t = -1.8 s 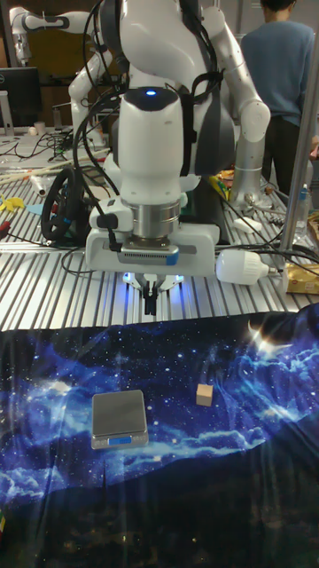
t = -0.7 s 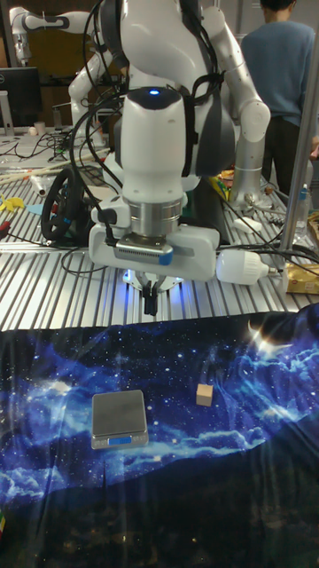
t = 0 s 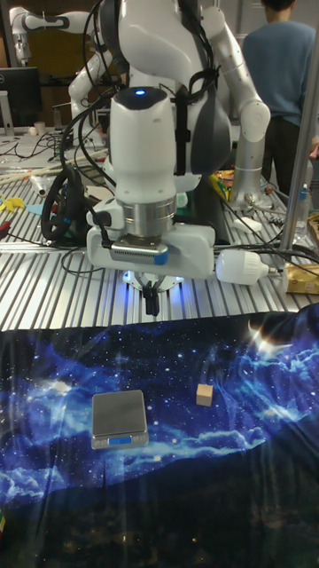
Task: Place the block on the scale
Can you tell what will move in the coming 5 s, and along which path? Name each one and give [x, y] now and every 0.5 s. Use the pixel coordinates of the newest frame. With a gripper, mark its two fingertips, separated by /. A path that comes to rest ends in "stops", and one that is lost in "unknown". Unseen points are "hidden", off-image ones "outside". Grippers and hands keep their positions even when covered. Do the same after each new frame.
robot gripper: [149, 314]/[155, 315] [148, 314]/[154, 315] [148, 314]/[154, 315] [149, 314]/[155, 315] [150, 313]/[156, 315] [157, 310]/[163, 311] [173, 301]/[179, 302] [185, 297]/[191, 298] [194, 302]/[200, 304] [198, 305]/[204, 307] [198, 306]/[204, 307]

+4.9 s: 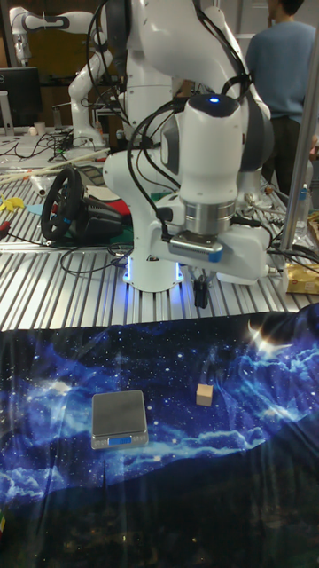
robot gripper: [197, 306]/[203, 307] [198, 306]/[204, 307] [199, 305]/[205, 306] [207, 316]/[213, 317] [213, 329]/[219, 330] [215, 342]/[220, 343] [211, 354]/[217, 355] [208, 367]/[214, 368] [206, 379]/[212, 380] [203, 386]/[209, 387] [203, 388]/[208, 389]

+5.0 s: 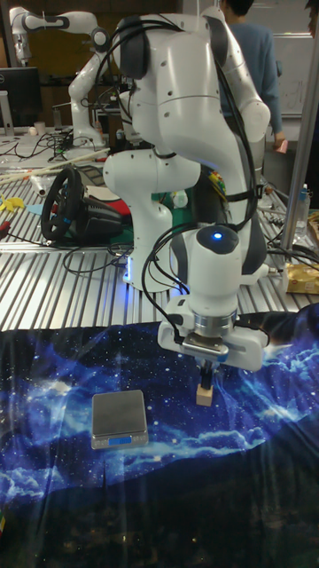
robot gripper: [203, 388]/[208, 389] [198, 387]/[213, 391] [193, 385]/[219, 393] [187, 383]/[224, 395] [184, 382]/[227, 396] [187, 384]/[225, 396] [189, 387]/[223, 397] [191, 389]/[221, 397] [193, 391]/[219, 398] [196, 393]/[217, 398] [197, 390]/[215, 394]

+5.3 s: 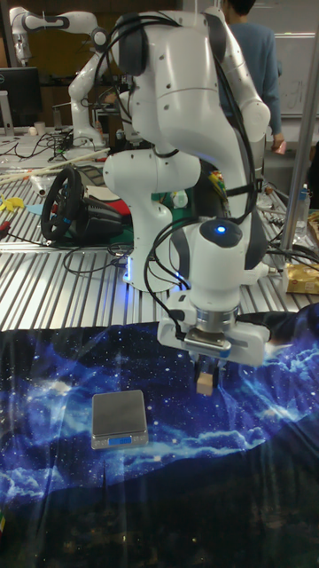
small wooden block: [205, 384] [199, 381] [194, 379] [194, 379] [194, 378] [190, 378] [173, 382] [156, 386] [145, 390] [135, 395] [127, 399]
robot gripper: [197, 382]/[215, 386] [191, 380]/[210, 384] [185, 378]/[205, 382] [185, 377]/[204, 382] [185, 376]/[204, 381] [181, 376]/[200, 382] [164, 380]/[183, 385] [146, 384]/[166, 387] [135, 389]/[155, 392] [125, 394]/[146, 396] [117, 399]/[138, 400]

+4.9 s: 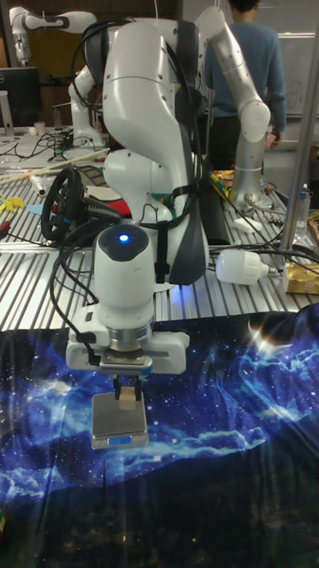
small wooden block: [128, 398] [125, 400] [122, 402] [121, 405] [121, 407] [121, 408] [122, 409] stops
robot gripper: [117, 399]/[139, 400] [114, 401]/[135, 402] [111, 404]/[132, 404] [110, 406]/[131, 406] [111, 408]/[131, 408] [110, 410]/[131, 410] [107, 410]/[134, 410] [98, 409]/[145, 409] [100, 405]/[148, 405] [101, 402]/[150, 402] [109, 396]/[149, 397]

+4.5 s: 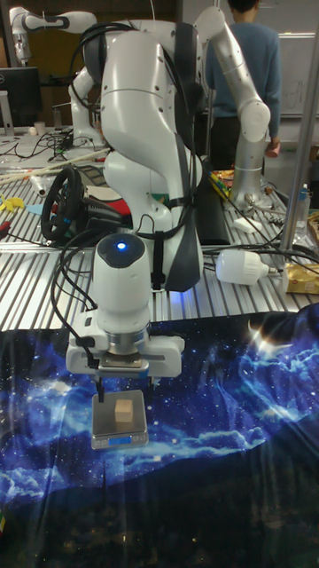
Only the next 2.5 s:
robot gripper: [101, 402]/[150, 402] [109, 396]/[149, 397] [118, 391]/[148, 392] [126, 386]/[146, 386] [134, 381]/[145, 381] [139, 377]/[145, 378]

